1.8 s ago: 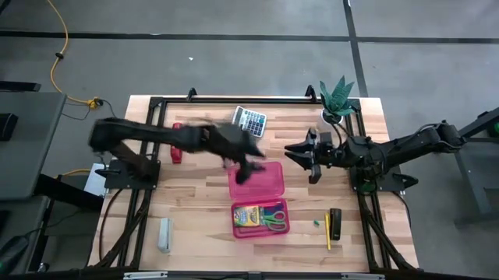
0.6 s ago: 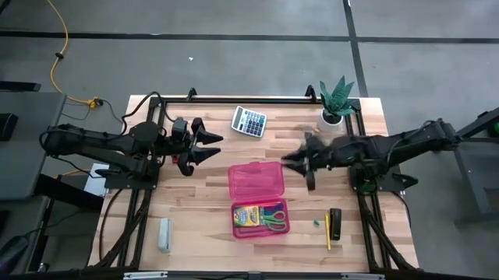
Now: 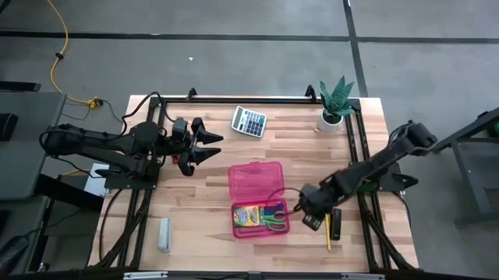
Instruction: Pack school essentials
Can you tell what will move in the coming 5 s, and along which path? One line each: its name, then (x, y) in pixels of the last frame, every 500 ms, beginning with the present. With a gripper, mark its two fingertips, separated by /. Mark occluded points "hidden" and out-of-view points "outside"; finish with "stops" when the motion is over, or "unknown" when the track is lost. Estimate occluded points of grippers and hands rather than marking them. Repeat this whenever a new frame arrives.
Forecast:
small green sharpener: hidden hidden hidden hidden hidden (272, 166) (274, 186) (275, 207) stops
robot's right gripper: (314, 217)/(316, 214) (317, 226)/(320, 222) (316, 225)/(319, 221) (317, 224)/(317, 224) (285, 191)/(285, 191) (271, 163)/(271, 163) (273, 185)/(273, 185) (275, 209)/(275, 209) (277, 213)/(277, 206) (319, 217)/(324, 211) (328, 240)/(328, 240)

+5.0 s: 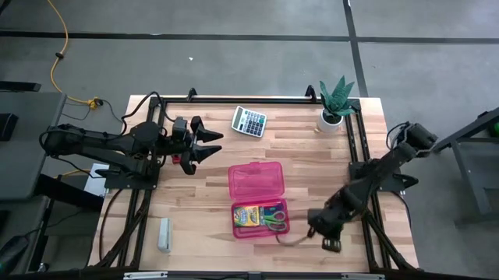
robot's right gripper: (328, 240)/(328, 240) (339, 251)/(339, 251) (335, 245)/(335, 245) (336, 246)/(336, 246) (325, 244)/(325, 244) (310, 230)/(310, 230) (309, 222)/(309, 222) (315, 230)/(313, 223) (315, 225)/(312, 217) (313, 220)/(313, 220) (313, 215)/(313, 215)

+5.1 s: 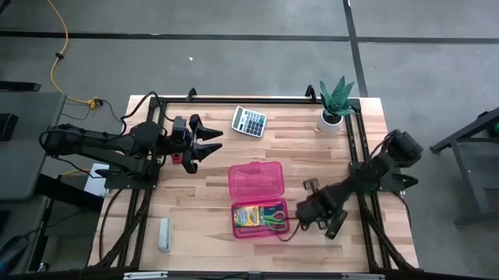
yellow pencil: hidden (290, 187) (273, 155) (266, 142) (265, 164) (264, 198) (267, 201) (270, 202) (268, 202) stops
robot's right gripper: (315, 206)/(315, 206) (292, 190)/(292, 190) (267, 150)/(267, 150) (266, 138)/(266, 138) (262, 154)/(262, 154) (261, 203)/(261, 203) (264, 202)/(264, 202) (266, 202)/(266, 202) (267, 205)/(266, 199) (288, 183)/(288, 175) (284, 145)/(285, 138)

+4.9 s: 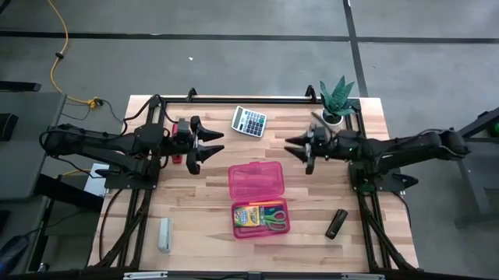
robot's left gripper: (224, 136)/(224, 146) (224, 135)/(224, 146) (224, 136)/(224, 146) (220, 139)/(220, 139) (202, 150)/(202, 150) (197, 159)/(197, 159) (196, 163)/(196, 163) stops
robot's right gripper: (284, 149)/(285, 143) (284, 144)/(284, 141) (284, 144)/(284, 144) (284, 150)/(284, 150) (284, 151)/(284, 151) (284, 150)/(284, 150) (288, 153)/(288, 153) (309, 160)/(309, 160) (314, 154)/(314, 154) stops

